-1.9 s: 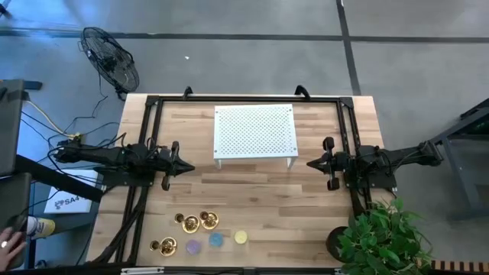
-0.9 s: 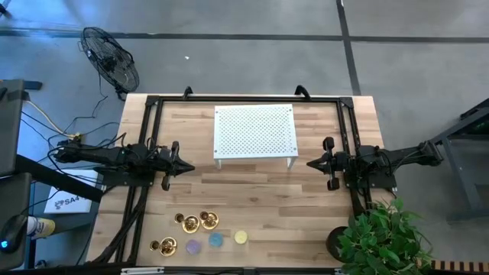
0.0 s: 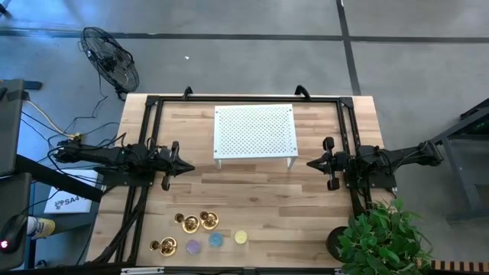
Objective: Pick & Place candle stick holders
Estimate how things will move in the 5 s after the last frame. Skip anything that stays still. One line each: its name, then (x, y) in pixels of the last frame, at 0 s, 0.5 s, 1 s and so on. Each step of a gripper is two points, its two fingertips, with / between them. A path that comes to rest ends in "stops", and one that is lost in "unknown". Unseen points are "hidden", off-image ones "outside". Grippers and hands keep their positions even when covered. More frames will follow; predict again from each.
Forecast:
robot's left gripper: (194, 169)/(194, 169) (195, 166)/(195, 166) (195, 166)/(195, 166) (192, 157)/(192, 157) (176, 154)/(174, 161) (180, 156)/(177, 166) (183, 161)/(178, 172) (173, 167)/(175, 178) (167, 194)/(173, 206) (169, 198)/(177, 209) (172, 209)/(180, 221)
robot's right gripper: (307, 164)/(307, 164) (306, 162)/(306, 162) (306, 162)/(306, 161) (306, 157)/(306, 156) (306, 159)/(306, 153) (306, 160)/(306, 151) (305, 169)/(304, 161) (305, 172)/(303, 164) stops

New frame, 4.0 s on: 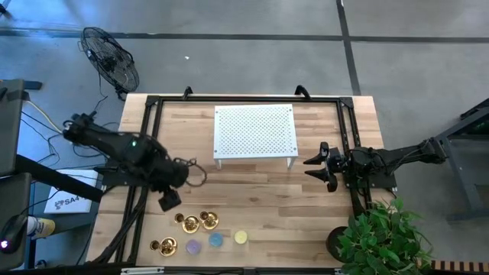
robot's left gripper: (167, 194)/(173, 206) (169, 198)/(177, 209) (172, 209)/(180, 221) (175, 208)/(183, 219) stops

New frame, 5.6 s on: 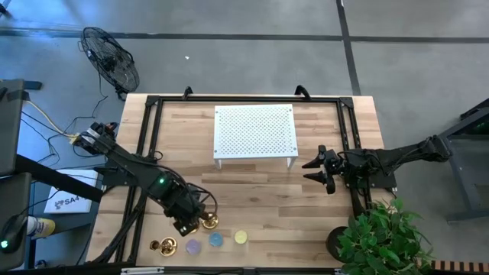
brass candlestick holder: (188, 222) (188, 222) (190, 212) (200, 199) (216, 175) (231, 145) (244, 146) (255, 148) (261, 150) stops
robot's left gripper: (176, 214)/(182, 225) (177, 216)/(181, 222) (174, 209)/(177, 215) (183, 194)/(186, 201) (197, 167)/(199, 176) (211, 148)/(213, 156) (226, 142)/(227, 150) (237, 143)/(237, 150) (243, 143)/(243, 151) stops
robot's right gripper: (303, 176)/(302, 168) (303, 176)/(302, 168) (303, 176)/(302, 168) (306, 175)/(303, 166) (310, 171)/(307, 161) (307, 166)/(305, 156) (279, 159)/(278, 149) (267, 156)/(267, 146) (263, 157)/(264, 147) (264, 155)/(265, 146) (266, 153)/(267, 147)

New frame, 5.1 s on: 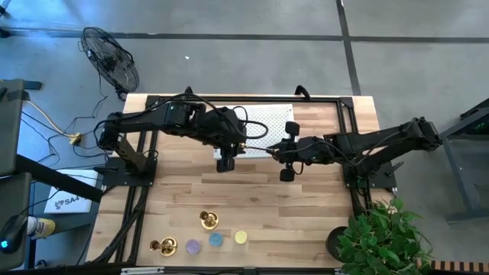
brass candlestick holder: (261, 149) (261, 149) (274, 130) (298, 104) (297, 85) (285, 87) (283, 96) (281, 100) (279, 100) stops
robot's left gripper: (245, 145)/(245, 153) (245, 142)/(245, 155) (240, 134)/(242, 150) (216, 130)/(219, 145) (206, 124)/(212, 138) stops
robot's right gripper: (267, 150)/(267, 149) (268, 150)/(268, 150) (278, 132)/(278, 132) (307, 107)/(307, 107) (298, 87)/(299, 87) (277, 93)/(277, 93) (283, 103)/(283, 102) (277, 103)/(277, 103) (277, 104)/(277, 103) (275, 107)/(275, 107) (275, 110)/(275, 109)

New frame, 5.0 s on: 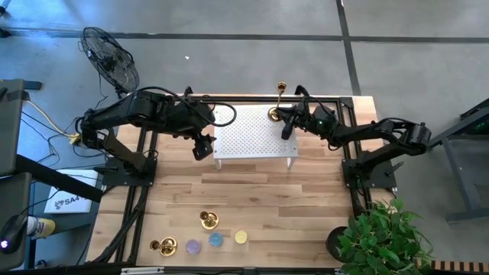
robot's left gripper: (210, 124)/(216, 139) (210, 124)/(216, 139) (211, 125)/(216, 139) (211, 125)/(216, 139) (209, 139)/(213, 154) (196, 172)/(197, 188) (195, 182)/(200, 199) (208, 190)/(213, 208) (199, 227)/(202, 245) (192, 223)/(200, 240) (191, 243)/(202, 262)
robot's right gripper: (275, 110)/(275, 109) (275, 111)/(277, 108) (273, 113)/(277, 105) (280, 109)/(286, 100) (299, 115)/(305, 106) (302, 122)/(307, 113) (300, 129)/(303, 119) (300, 147)/(299, 136) (300, 152)/(298, 141) (300, 153)/(298, 142) (300, 156)/(298, 145)

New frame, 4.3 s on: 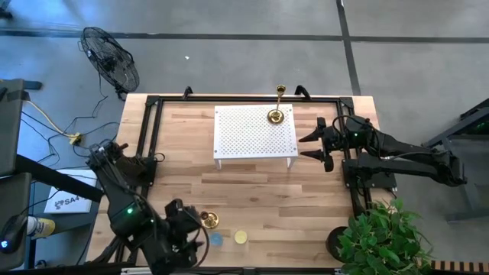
robot's left gripper: (199, 225)/(204, 243) (192, 233)/(202, 253) (190, 245)/(201, 264) (185, 241)/(196, 258) (183, 237)/(195, 254) (188, 241)/(200, 257) (189, 242)/(201, 258) (187, 243)/(198, 258) (188, 242)/(199, 258) stops

